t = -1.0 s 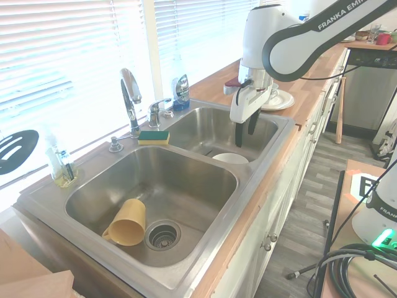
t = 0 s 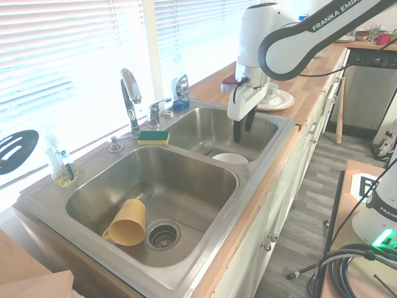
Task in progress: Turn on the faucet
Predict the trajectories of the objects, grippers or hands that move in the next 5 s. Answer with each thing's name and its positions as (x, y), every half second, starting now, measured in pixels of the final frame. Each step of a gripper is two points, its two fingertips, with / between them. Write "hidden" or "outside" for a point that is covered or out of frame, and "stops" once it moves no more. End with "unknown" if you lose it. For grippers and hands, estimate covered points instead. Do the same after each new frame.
gripper: (249, 131)/(239, 142) (245, 132)/(239, 140) (241, 136)/(240, 137) (211, 126)/(211, 126) (176, 117)/(176, 117) (163, 112)/(163, 112) (157, 103)/(157, 103) (155, 96)/(155, 96) (163, 105)/(163, 105) (179, 120)/(179, 120) (206, 129)/(206, 129)

